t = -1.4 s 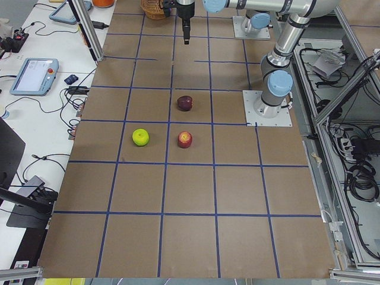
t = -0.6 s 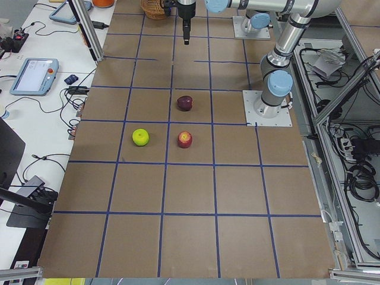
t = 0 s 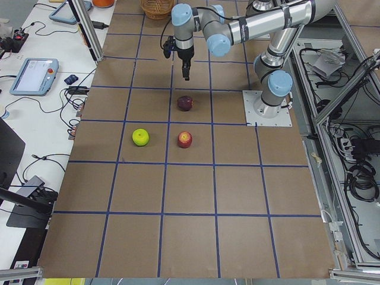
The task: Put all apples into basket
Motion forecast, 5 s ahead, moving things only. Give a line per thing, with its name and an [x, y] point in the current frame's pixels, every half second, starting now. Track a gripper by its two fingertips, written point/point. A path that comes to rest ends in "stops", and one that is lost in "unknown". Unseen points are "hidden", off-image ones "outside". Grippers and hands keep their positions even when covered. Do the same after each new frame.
dark red apple: [185, 103] [185, 103] [185, 103] [184, 101] [179, 84] [174, 67] [171, 55] stops
robot's left gripper: [188, 80]/[189, 67] [187, 101]/[188, 89] [188, 108]/[189, 96] [188, 109]/[189, 98] [181, 96]/[181, 86] [177, 71]/[174, 61] [176, 60]/[174, 51] [177, 60]/[175, 51] [170, 55]/[168, 44] [167, 67]/[166, 55] [172, 99]/[173, 86]
robot's right gripper: outside outside outside outside outside outside outside outside [179, 5]/outside [175, 22]/[175, 14] [174, 42]/[173, 34]

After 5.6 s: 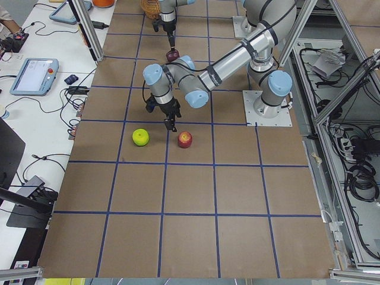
dark red apple: [173, 56] [173, 56] [172, 53] [167, 41] [163, 29] [161, 22] hidden hidden hidden hidden hidden
red-yellow apple: [185, 140] [185, 140] [184, 136] [182, 121] [180, 106] [177, 85] [175, 58] stops
robot's left gripper: [176, 133]/[180, 119] [182, 144]/[187, 131] [184, 148]/[188, 134] [182, 143]/[185, 131] [178, 117]/[181, 106] [178, 88]/[177, 79] [175, 64]/[174, 55] [177, 62]/[176, 52] [171, 61]/[170, 49] [158, 81]/[160, 69] [142, 116]/[147, 103]
robot's right gripper: [173, 52]/[171, 44] [173, 56]/[171, 49] [174, 59]/[172, 52] [173, 59]/[172, 53] [166, 41]/[166, 35] [158, 7]/[159, 1] outside outside outside outside outside

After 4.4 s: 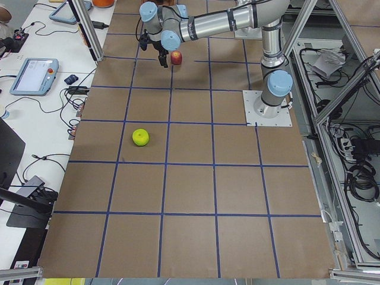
red-yellow apple: [176, 58] [176, 58] [176, 58] [176, 58] [176, 58] [176, 58] hidden hidden hidden [161, 5] [160, 4]
green apple: [140, 137] [140, 137] [140, 137] [141, 133] [145, 122] [148, 112] [154, 93] [162, 75] [169, 65] [175, 57] [175, 57]
robot's left gripper: [161, 77]/[163, 65] [143, 110]/[147, 97] [139, 136]/[145, 122] [137, 146]/[142, 132] [137, 144]/[142, 132] [143, 124]/[148, 113] [153, 102]/[156, 91] [159, 82]/[159, 72] [167, 71]/[167, 62] [174, 65]/[174, 56] [173, 60]/[171, 50]
robot's right gripper: outside outside [155, 12]/[157, 5] [162, 40]/[167, 32] [172, 54]/[177, 45] [174, 59]/[179, 50] [174, 62]/[179, 54] [174, 61]/[178, 54] [162, 36]/[167, 30] [159, 6]/outside outside

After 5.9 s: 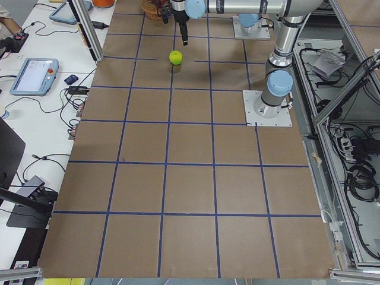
green apple: [176, 58] [176, 58] [176, 58] [176, 58] [176, 58] [176, 58] [176, 58] [176, 58] [176, 58] [174, 55] [165, 35]
robot's right gripper: [159, 3]/outside [160, 4]/outside outside [159, 7]/[163, 1] [165, 29]/[170, 21] [168, 45]/[173, 37] [169, 54]/[174, 45] [174, 57]/[178, 49] [174, 61]/[178, 52] [174, 63]/[178, 54] [167, 51]/[171, 43]

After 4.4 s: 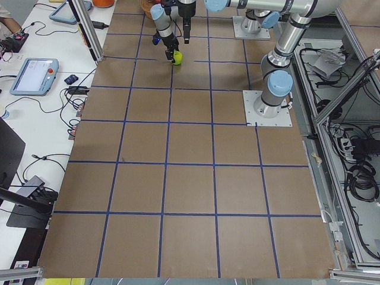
green apple: [176, 58] [167, 38] [160, 20] [159, 7] [159, 2] [159, 4] stops
robot's right gripper: [174, 63]/[178, 54] [168, 54]/[173, 47] [157, 21]/[162, 14] [157, 2]/outside [159, 3]/outside [158, 8]/[160, 1] [158, 9]/[161, 1] outside outside outside outside

